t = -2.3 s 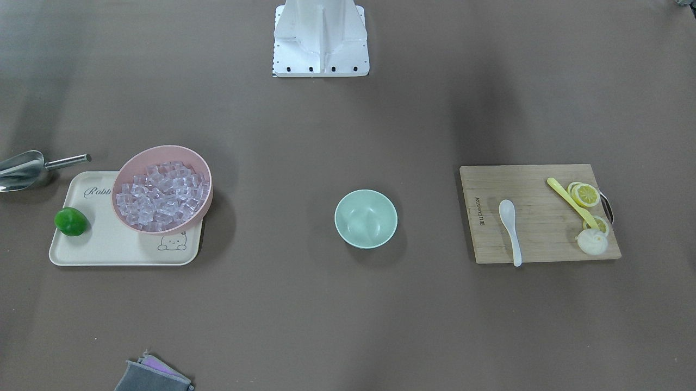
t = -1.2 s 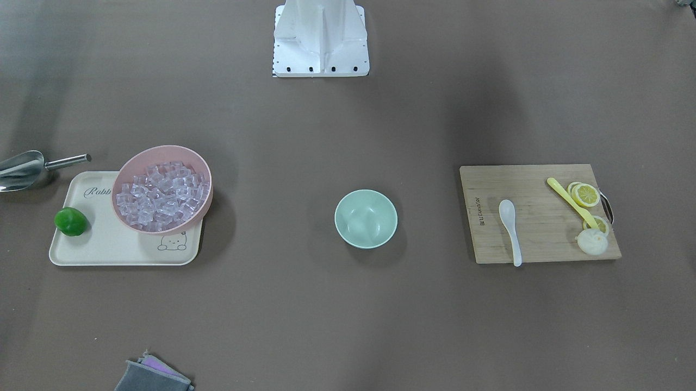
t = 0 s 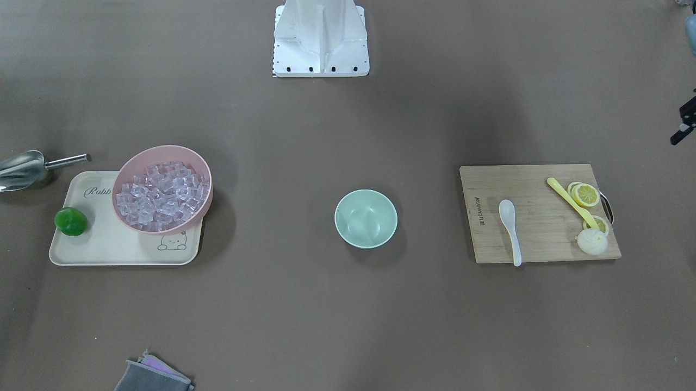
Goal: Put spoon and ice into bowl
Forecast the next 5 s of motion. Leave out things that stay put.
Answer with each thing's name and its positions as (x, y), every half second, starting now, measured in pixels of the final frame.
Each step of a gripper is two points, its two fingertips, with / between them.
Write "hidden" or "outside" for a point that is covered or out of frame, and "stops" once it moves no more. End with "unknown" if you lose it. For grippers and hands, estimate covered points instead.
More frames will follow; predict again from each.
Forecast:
white spoon: (510, 230) (510, 230) (510, 230) (510, 230) (508, 230) (505, 230) (484, 225) (445, 218) (389, 209) (369, 215) (373, 226)
robot's left gripper: outside/(676, 144) (639, 201)/(597, 183) (567, 224)/(528, 217) (522, 238)/(486, 233) (512, 239)/(489, 236) (506, 239)/(498, 238) (495, 235)/(492, 235) (427, 220)/(424, 220) (368, 212)/(366, 212) (370, 220)/(368, 219) (384, 220)/(362, 218)
robot's right gripper: outside (49, 162)/outside (120, 178)/(67, 176) (146, 177)/(96, 174) (147, 177)/(98, 174) (149, 176)/(99, 173) (149, 176)/(100, 173) (153, 177)/(104, 175) (166, 175)/(116, 176) (173, 173)/(124, 175) (177, 171)/(128, 174)

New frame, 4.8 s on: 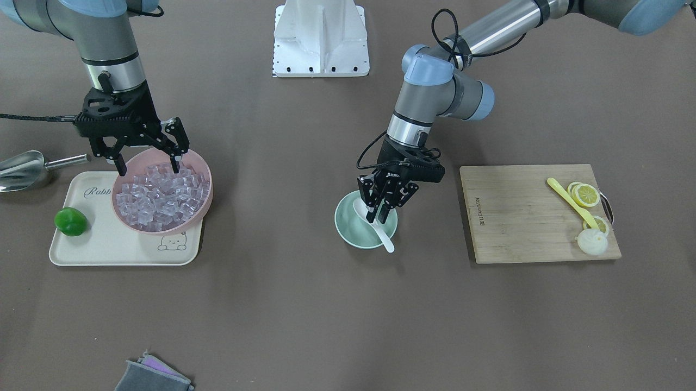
clear ice cube: (175, 181) (175, 181) (175, 181) (175, 181) (175, 181) (175, 181) (174, 181) (173, 180) (210, 181) (249, 183) (291, 188)
robot's left gripper: (376, 223)/(371, 222) (404, 213)/(367, 207) (518, 212)/(477, 198) (564, 210)/(522, 193) (567, 208)/(525, 192) (567, 209)/(525, 194) (567, 209)/(525, 194) (566, 210)/(524, 194) (607, 208)/(562, 192) outside/(669, 181) outside
robot's right gripper: (176, 172)/(127, 174) (178, 172)/(130, 174) (182, 175)/(136, 172) (185, 179)/(145, 171) (189, 183)/(155, 175) (190, 183)/(160, 177) (183, 184)/(166, 181) (179, 185)/(169, 182) (205, 180)/(194, 178) (247, 180)/(235, 179) (296, 189)/(285, 188)

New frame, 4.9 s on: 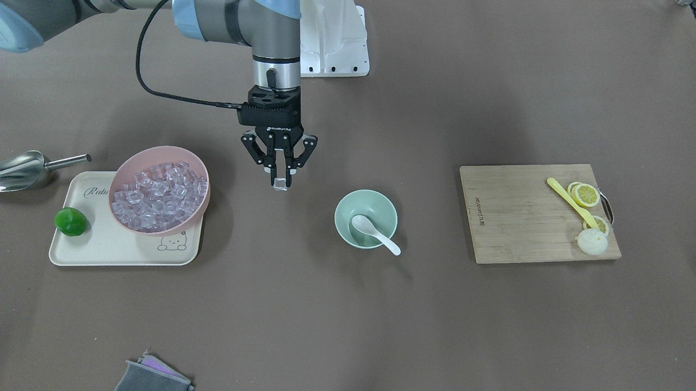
clear ice cube: (281, 185) (328, 200) (352, 210) (359, 211) (366, 212) stops
robot's right gripper: (287, 186)/(275, 186) (334, 204)/(322, 203) (356, 211)/(345, 210) (358, 207)/(347, 206) (376, 202)/(338, 198) (339, 203)/(295, 199) (216, 199)/(166, 196) (78, 178)/(19, 181) outside outside outside

